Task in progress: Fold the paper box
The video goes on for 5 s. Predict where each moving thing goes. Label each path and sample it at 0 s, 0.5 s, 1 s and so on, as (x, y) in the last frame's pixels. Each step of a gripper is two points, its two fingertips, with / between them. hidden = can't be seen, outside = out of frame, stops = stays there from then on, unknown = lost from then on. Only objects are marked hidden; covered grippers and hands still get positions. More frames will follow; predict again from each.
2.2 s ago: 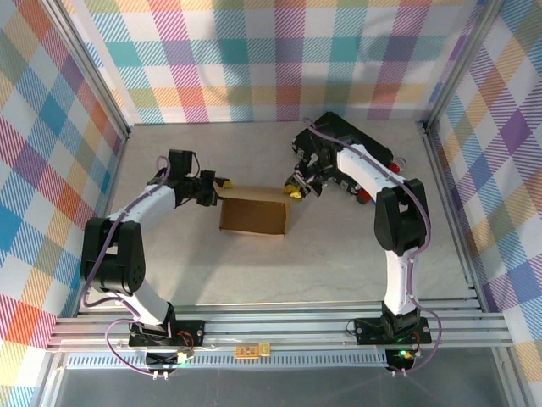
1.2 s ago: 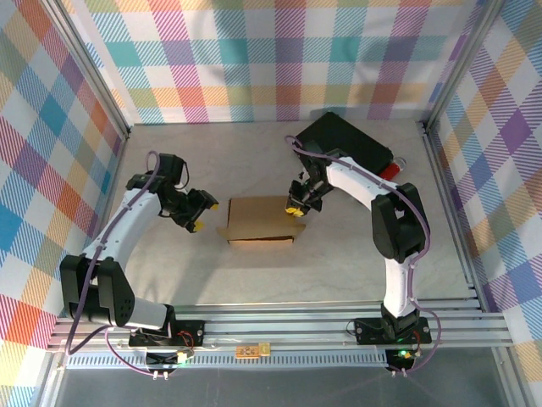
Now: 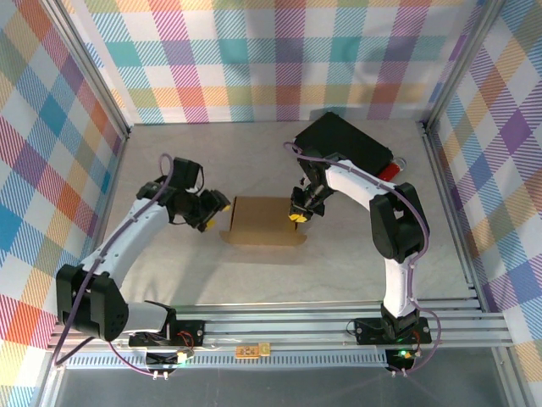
brown cardboard box: (264, 221) (265, 221) (265, 221) (266, 221) (266, 219) (267, 220) (269, 220) (270, 216) (269, 210) (269, 209) (268, 206)
robot's left gripper: (215, 222)/(227, 209) (220, 239)/(232, 228) (221, 242)/(231, 233) (220, 242)/(233, 231) (217, 212)/(228, 202) (230, 218)/(242, 210) (239, 217)/(242, 215) (236, 218)/(237, 216) (236, 218)/(237, 217) (236, 218)/(236, 218) (224, 208)/(231, 199)
robot's right gripper: (293, 219)/(295, 220) (293, 220)/(295, 221) (292, 219)/(297, 221) (289, 216)/(302, 221) (287, 219)/(298, 223) (287, 218)/(300, 223) (295, 213)/(307, 222) (297, 195)/(307, 206) (299, 193)/(310, 203) (281, 200)/(290, 210) (280, 198)/(285, 206)

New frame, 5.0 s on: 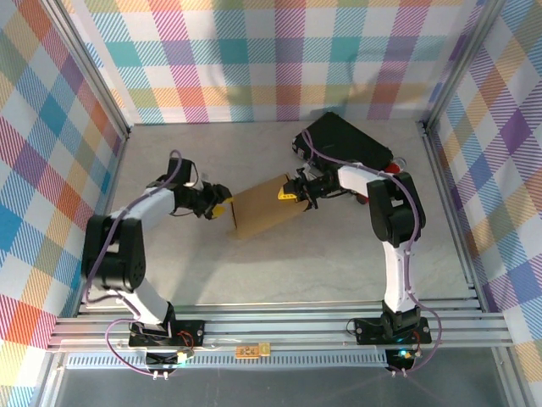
brown cardboard box: (268, 206) (269, 200) (271, 194) (273, 188) (260, 189) (250, 203) (251, 215) stops
robot's left gripper: (224, 209)/(232, 200) (222, 209)/(225, 188) (246, 210)/(240, 182) (256, 193)/(253, 182) (243, 201)/(240, 190) (229, 228)/(227, 218) (228, 232)/(227, 222) stops
robot's right gripper: (280, 198)/(285, 206) (290, 182)/(294, 193) (290, 180)/(294, 193) (291, 177)/(294, 190) (314, 156)/(322, 174) (306, 208)/(318, 199) (294, 197)/(300, 191) (293, 204)/(299, 197) (291, 200)/(292, 200) (289, 200)/(289, 200) (286, 199)/(287, 199)

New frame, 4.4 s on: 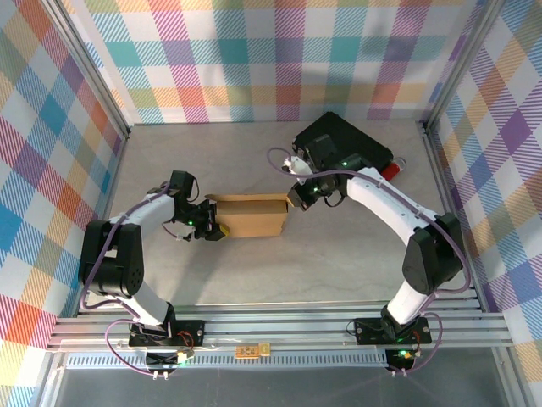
robot's left gripper: (227, 233)/(226, 223) (227, 233)/(226, 223) (227, 234)/(226, 223) (227, 233)/(225, 222) (227, 231)/(225, 221) (218, 236)/(212, 208) (172, 202)/(180, 188) (191, 211)/(206, 211) (195, 208)/(211, 214) (201, 208)/(210, 211) (207, 206)/(210, 207)
robot's right gripper: (289, 200)/(290, 200) (287, 199)/(287, 199) (285, 198)/(285, 198) (283, 196)/(284, 196) (284, 201)/(285, 201) (281, 196)/(282, 195) (278, 195)/(279, 194) stops

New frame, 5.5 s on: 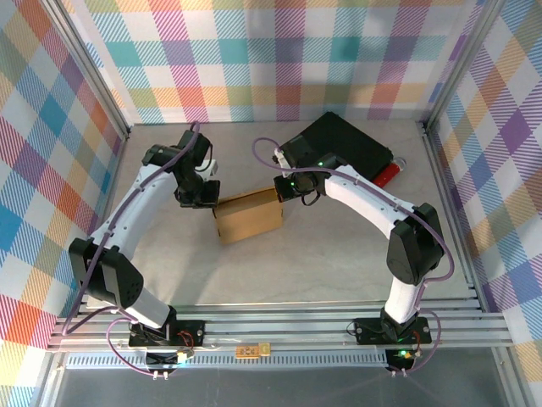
brown cardboard box: (248, 215) (252, 225) (252, 228) (253, 229) (253, 227) (252, 226) (253, 224) (253, 221) (256, 222) (257, 225) (257, 228)
robot's left gripper: (212, 206)/(213, 206) (216, 208)/(216, 208) (212, 208)/(223, 205) (199, 217)/(212, 215) (206, 217)/(215, 216) (213, 215)/(213, 215) (215, 212)/(215, 212) (217, 210)/(217, 210) (218, 211)/(218, 211) (219, 218)/(219, 218) (221, 220)/(221, 220)
robot's right gripper: (280, 192)/(280, 192) (283, 198)/(284, 197) (283, 200)/(283, 199) (282, 200)/(283, 199) (283, 199)/(283, 199) (283, 199)/(283, 198) (283, 198)/(284, 197) (285, 196)/(285, 196) (285, 195)/(286, 195) (286, 200)/(287, 200) (287, 202)/(288, 202)

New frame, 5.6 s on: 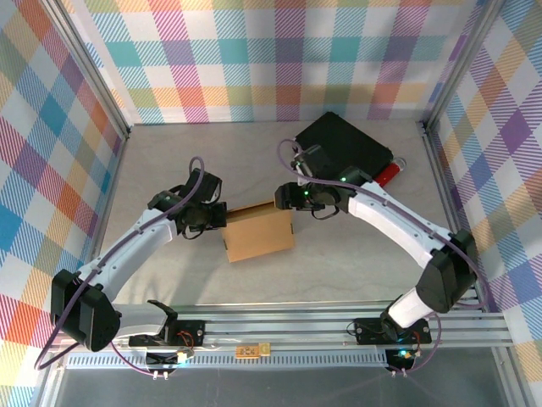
brown cardboard box: (257, 231) (258, 232) (259, 232) (260, 232) (259, 233) (259, 232) (260, 231) (263, 230) (266, 229) (272, 234) (276, 244)
robot's left gripper: (219, 220)/(219, 220) (220, 219)/(220, 219) (220, 223)/(220, 223) (212, 230)/(224, 228) (211, 242)/(222, 226) (224, 238)/(225, 227) (225, 234)/(225, 231) (226, 232)/(227, 229) (229, 228)/(230, 225) (231, 255)/(233, 248) (215, 238)/(226, 217)
robot's right gripper: (279, 202)/(296, 202) (277, 195)/(291, 218) (279, 209)/(286, 229) (283, 215)/(287, 227) (283, 216)/(286, 226) (283, 216)/(287, 226) (286, 216)/(291, 227) (293, 219)/(297, 228) (297, 223)/(299, 226) (305, 249)/(311, 254) (311, 226)/(337, 240)

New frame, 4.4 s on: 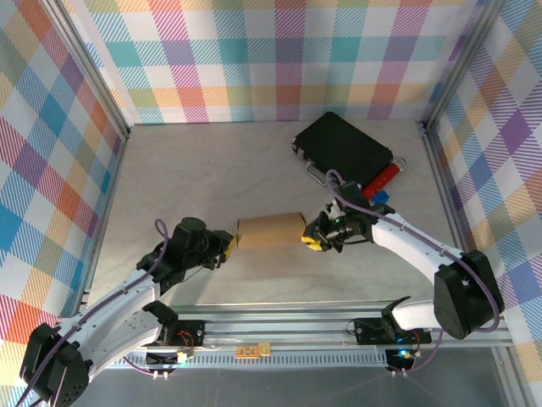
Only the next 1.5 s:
brown cardboard box: (271, 231) (276, 244) stops
robot's left gripper: (232, 245)/(233, 239) (225, 249)/(231, 236) (146, 219)/(171, 194) (148, 234)/(178, 225)
robot's right gripper: (303, 239)/(307, 243) (309, 239)/(327, 250) (356, 202)/(389, 209) (364, 223)/(395, 222)

